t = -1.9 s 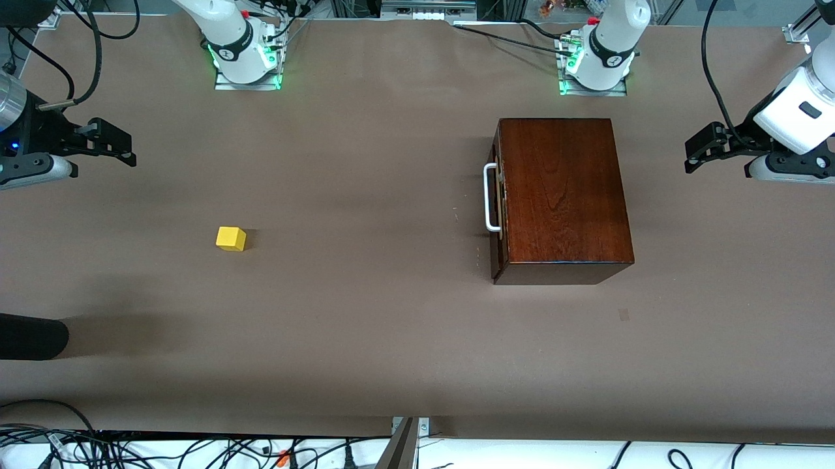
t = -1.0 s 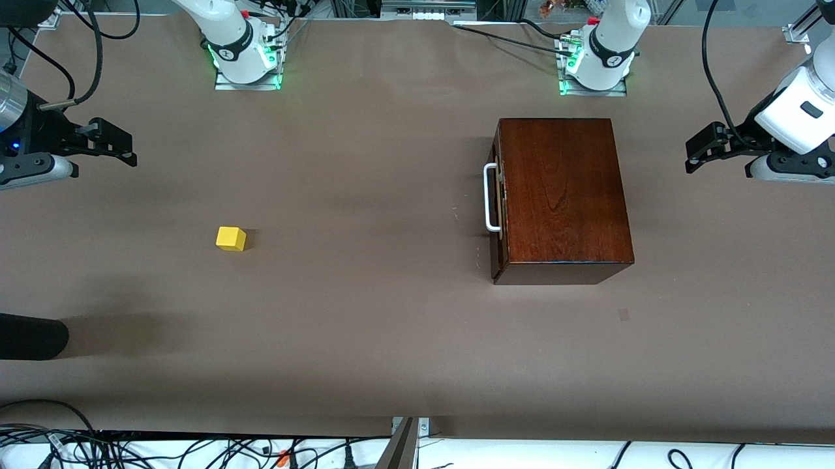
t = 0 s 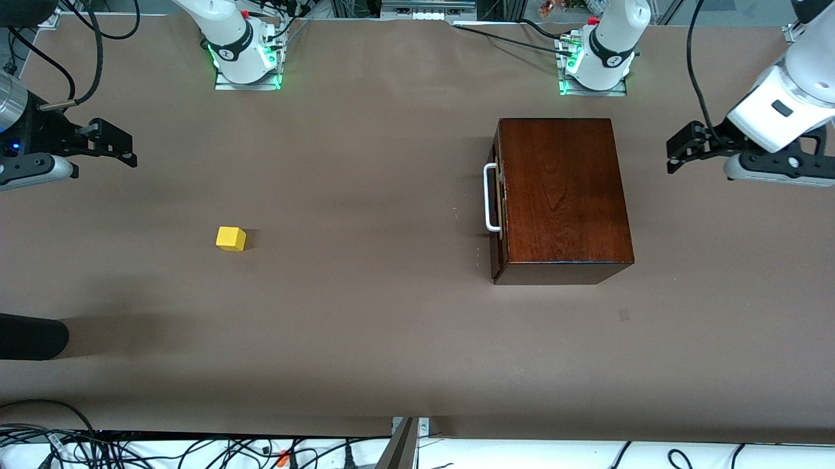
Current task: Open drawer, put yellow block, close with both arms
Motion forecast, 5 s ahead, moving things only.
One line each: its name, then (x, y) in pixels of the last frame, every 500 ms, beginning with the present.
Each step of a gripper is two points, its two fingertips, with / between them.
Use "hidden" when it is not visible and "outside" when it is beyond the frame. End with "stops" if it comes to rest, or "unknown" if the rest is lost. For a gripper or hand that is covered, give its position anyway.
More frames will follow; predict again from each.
robot's left gripper: (671, 168)/(727, 174) (580, 151)/(633, 154) (491, 139)/(541, 137) (450, 143)/(495, 139) (443, 172)/(485, 169) (447, 190)/(486, 187) (454, 195)/(491, 193) (459, 201)/(495, 198) (458, 205)/(493, 202) stops

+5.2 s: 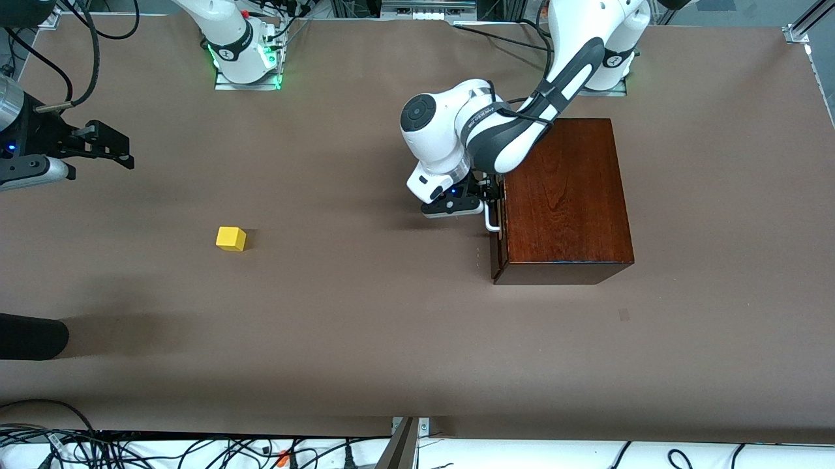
wooden drawer with white handle: (556, 198) (553, 198) (546, 198) (540, 198) (535, 198) (528, 198) (522, 198) (513, 198) stops
robot's left gripper: (453, 208)/(489, 204) (450, 207)/(485, 204) (445, 206)/(480, 203) (435, 204)/(471, 201) (433, 204)/(468, 201) (424, 203)/(460, 200) (417, 203)/(453, 200) (405, 197)/(441, 195) (400, 197)/(438, 194) (453, 174)/(500, 173) (550, 155)/(603, 154)
robot's right gripper: (76, 174)/(130, 165) (74, 176)/(128, 167) (73, 176)/(127, 167) (73, 177)/(127, 167) (72, 177)/(126, 168) (70, 177)/(124, 169) (70, 177)/(124, 169) (72, 179)/(125, 170) (78, 188)/(130, 180) (116, 210)/(162, 203) (158, 231)/(198, 226)

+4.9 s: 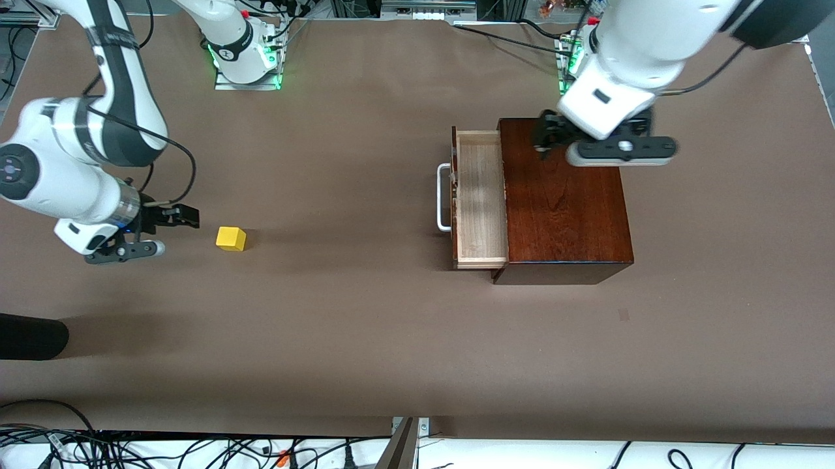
yellow block: (231, 238) (231, 238) (231, 238) (231, 239) (231, 241) (239, 228) (317, 177) (412, 149) (444, 156) (462, 168) (469, 174)
robot's left gripper: (542, 155)/(595, 154) (618, 156)/(672, 157) (666, 152)/(719, 154) (681, 153)/(734, 156) (690, 158)/(746, 159) stops
robot's right gripper: (155, 230)/(195, 224) (187, 232)/(222, 228) (206, 241)/(239, 239) (216, 241)/(242, 240) (218, 244)/(238, 242) (223, 233)/(247, 227) (304, 192)/(328, 179) (409, 155)/(423, 135) (443, 166)/(449, 143) (464, 178)/(466, 157) (478, 180)/(477, 159)

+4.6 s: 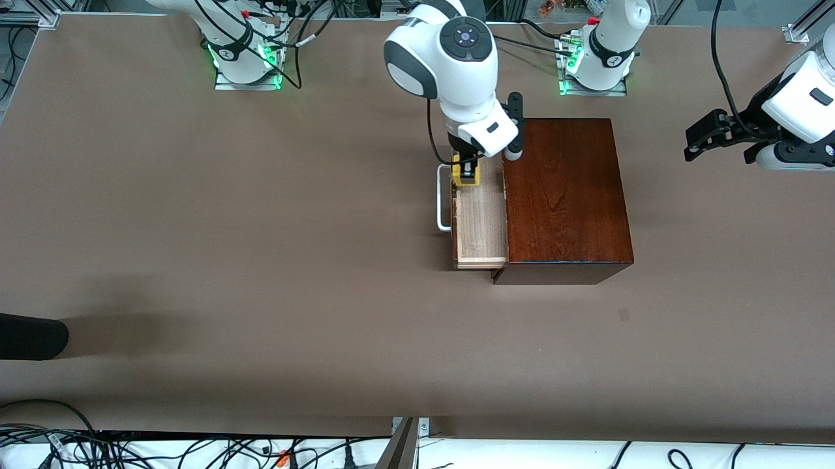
robot's left gripper: (688, 156)/(744, 157) (688, 156)/(743, 157) (688, 156)/(743, 157) (688, 157)/(743, 158) (685, 161)/(740, 163) (681, 166)/(735, 168) (681, 166)/(735, 168) (680, 167)/(734, 169) (646, 162)/(699, 168) (533, 144)/(580, 164) (438, 140)/(475, 168)
robot's right gripper: (468, 180)/(469, 159) (479, 180)/(477, 160) (480, 187)/(477, 167) (480, 188)/(477, 169) (476, 190)/(475, 170) (474, 193)/(474, 169) (474, 189)/(476, 156) (418, 169)/(434, 128) (183, 157)/(234, 118) (102, 159)/(159, 141) (82, 167)/(133, 159)

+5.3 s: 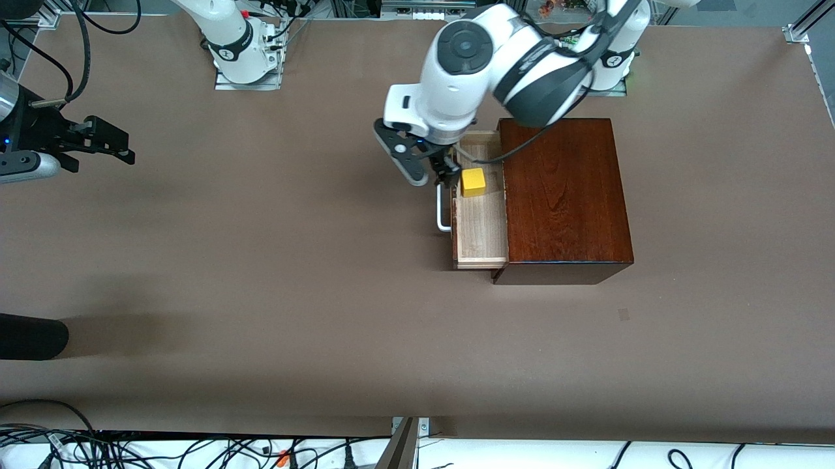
wooden drawer with white handle: (509, 198) (509, 198) (509, 198) (511, 198) (523, 198) (535, 198) (547, 198) (556, 198) stops
robot's left gripper: (412, 147)/(437, 181) (423, 167)/(426, 204) (437, 174)/(436, 210) (443, 177)/(445, 212) (451, 184)/(449, 219) (471, 195)/(472, 231) (487, 196)/(490, 232) (497, 198)/(501, 234) (474, 200)/(486, 234) (451, 173)/(482, 200) (530, 171)/(583, 182)

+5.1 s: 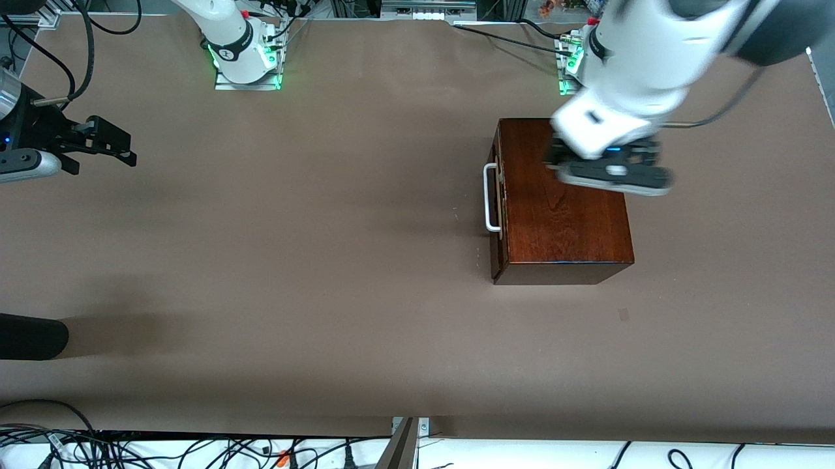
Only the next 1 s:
robot's left gripper: (556, 173)/(611, 181) (664, 155)/(722, 157) (684, 146)/(740, 151)

